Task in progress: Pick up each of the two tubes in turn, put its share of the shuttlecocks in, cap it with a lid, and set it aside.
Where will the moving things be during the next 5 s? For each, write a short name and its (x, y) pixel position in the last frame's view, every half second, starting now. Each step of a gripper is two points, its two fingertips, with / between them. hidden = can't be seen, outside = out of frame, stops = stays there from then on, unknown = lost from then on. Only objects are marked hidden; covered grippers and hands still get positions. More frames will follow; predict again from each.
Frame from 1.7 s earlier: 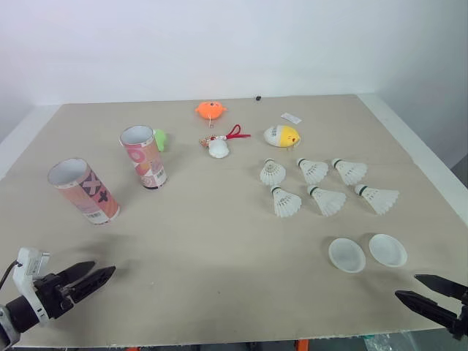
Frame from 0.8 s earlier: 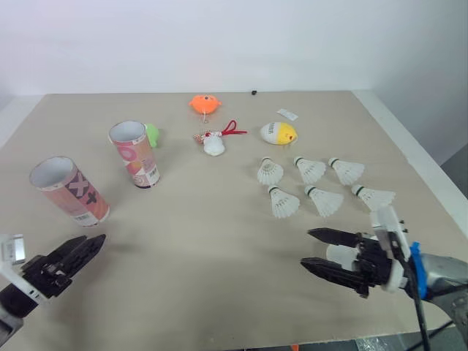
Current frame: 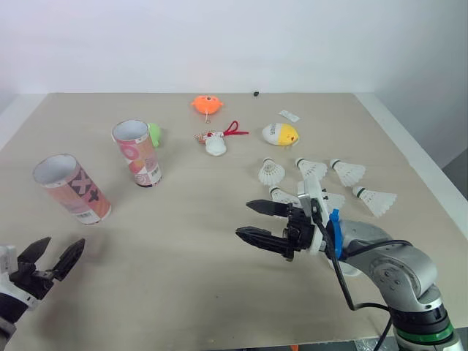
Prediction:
pink tube with dark X pattern: (73, 189) (74, 188) (77, 185) (81, 181) (97, 189) (129, 202) (154, 213) (166, 219) (169, 221) stops
white shuttlecock: (283, 201) (284, 202) (285, 202) (285, 202) (285, 201) (286, 202) (286, 202) (285, 202) (285, 201) (280, 198) (264, 193)
left gripper: (50, 238)/(84, 239) (67, 217)/(101, 222) (80, 199)/(113, 205) (85, 190)/(116, 194) (101, 197)/(127, 204) (131, 211)/(147, 226) (149, 219)/(155, 242) (156, 223)/(159, 249) (158, 224)/(160, 250) (159, 225)/(162, 251) (161, 226)/(165, 252)
right gripper: (246, 203)/(235, 231) (234, 199)/(222, 231) (226, 198)/(213, 233) (226, 201)/(213, 236) (234, 206)/(223, 241) (252, 212)/(239, 244) (270, 219)/(246, 241) (279, 217)/(255, 228) (278, 209)/(255, 215) (276, 204)/(262, 209) (263, 203)/(257, 206)

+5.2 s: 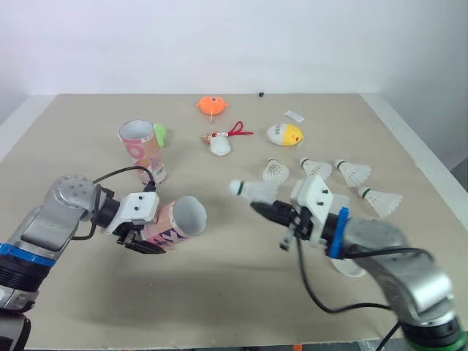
pink tube with dark X pattern: (173, 223) (176, 222) (179, 221) (182, 220) (182, 221) stops
white shuttlecock: (256, 191) (223, 202) (211, 203) hidden hidden hidden hidden hidden hidden hidden hidden
white shuttlecock: (276, 173) (276, 173) (276, 173) hidden (273, 171) (274, 171) hidden hidden (257, 162) (224, 192) (200, 208)
left gripper: (162, 226)/(166, 252) (165, 225)/(169, 252) (168, 224)/(172, 251) (171, 223)/(175, 250) (171, 225)/(176, 252) (173, 226)/(177, 253) stops
right gripper: (254, 203)/(250, 205) (230, 211)/(225, 218) (216, 205)/(214, 217) (219, 184)/(220, 214) (274, 186)/(256, 198) (275, 177)/(260, 183) (274, 176)/(263, 180) (273, 174)/(266, 177) (259, 173)/(254, 175) (231, 202)/(227, 208) (217, 198)/(215, 218)

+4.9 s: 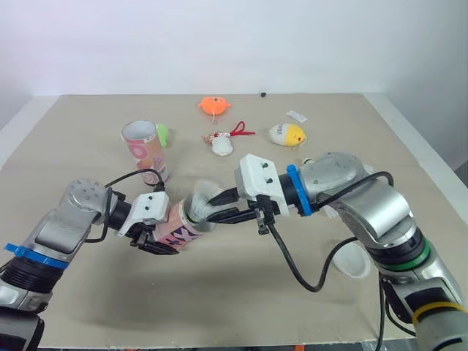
white shuttlecock: (201, 205) (196, 216) (199, 216) (200, 217) (200, 217) (198, 216) hidden hidden hidden hidden hidden
white shuttlecock: (334, 202) hidden (339, 204) (338, 201) (337, 199) (304, 191) (236, 201) (211, 210) (203, 215) (199, 212) hidden
round white plastic lid: (352, 260) (355, 263) (357, 263) (359, 263) (360, 264) (359, 263) (361, 264) (361, 264) (361, 264) (358, 262) (352, 258)
right gripper: (207, 203)/(205, 220) (257, 181)/(254, 210) (344, 208)/(325, 224) (343, 208)/(329, 216) (337, 205)/(327, 208) (301, 201)/(296, 204) (240, 210)/(237, 216) (221, 192)/(226, 219) (209, 188)/(216, 217) (190, 207)/(190, 212) (179, 216)/(181, 221)

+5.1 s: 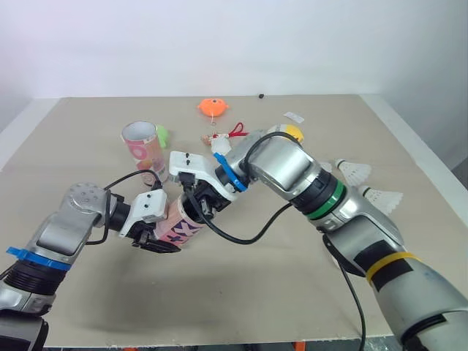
pink tube with dark X pattern: (184, 220) (190, 220) (209, 214) (229, 214) (239, 221) (238, 227) (234, 226) (232, 222) (231, 219) stops
white shuttlecock: hidden (202, 213) (214, 205) (231, 204) (239, 212) (239, 221) (234, 221) (233, 217) (232, 210) (231, 206) hidden
round white plastic lid: (350, 257) (358, 262) (361, 264) (362, 264) (363, 264) (360, 263) (356, 259) (343, 249) (292, 223) (253, 205) (230, 200)
left gripper: (176, 224)/(181, 250) (181, 225)/(186, 251) (206, 221)/(212, 247) (234, 221)/(241, 246) (248, 226)/(256, 250) (247, 231)/(254, 256) (243, 229)/(250, 252) (241, 224)/(248, 247) stops
right gripper: (178, 219)/(180, 223) (207, 205)/(208, 210) (253, 197)/(252, 202) (314, 212)/(310, 221) (368, 229)/(358, 256) (362, 228)/(354, 258) (356, 236)/(349, 260) (338, 232)/(335, 237) (284, 203)/(284, 208) (242, 184)/(243, 190) (217, 181)/(219, 186)

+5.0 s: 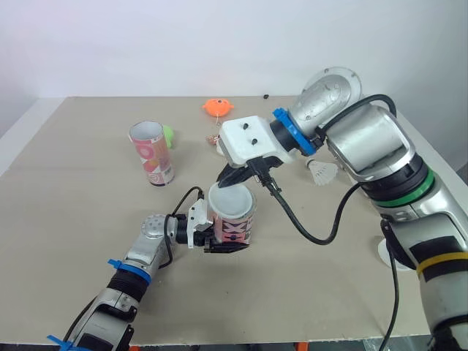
right gripper: (217, 181)/(219, 186) (223, 181)/(226, 187) (221, 185)/(224, 191) (212, 189)/(215, 194) (213, 188)/(216, 193) (217, 185)/(219, 190) (215, 185)/(218, 190) (224, 180)/(227, 185) (220, 182)/(223, 187) (213, 184)/(216, 190) (214, 187)/(217, 192)

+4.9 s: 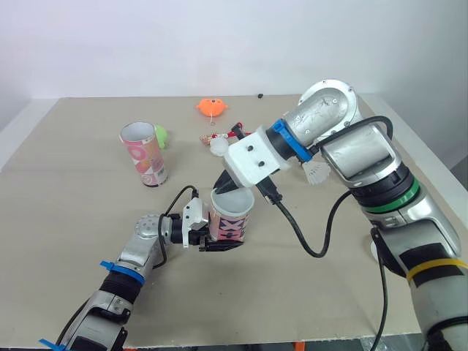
pink tube with dark X pattern: (230, 214) (231, 214) (232, 213) (231, 213) (230, 212) (229, 212) (228, 212) (229, 213) (226, 215) (217, 216) (216, 218)
round white plastic lid: (233, 199) (234, 197) (235, 197) (234, 197) (233, 196) (232, 196) (231, 197) (232, 198) (227, 198) (217, 199) (216, 201)
left gripper: (237, 219)/(244, 243) (237, 219)/(244, 242) (237, 219)/(244, 242) (237, 219)/(244, 241) (236, 218)/(244, 241) (236, 218)/(243, 240) (236, 217)/(242, 240) (235, 218)/(242, 241) (231, 220)/(239, 246) (216, 218)/(223, 254) (185, 205)/(194, 242)
right gripper: (214, 188)/(216, 193) (217, 186)/(220, 190) (205, 155)/(231, 192) (224, 155)/(239, 184) (235, 193)/(238, 198) (228, 198)/(231, 203) (221, 203)/(224, 207) (222, 200)/(225, 205) (273, 190)/(274, 195) (284, 205)/(279, 232) (258, 218)/(252, 251)

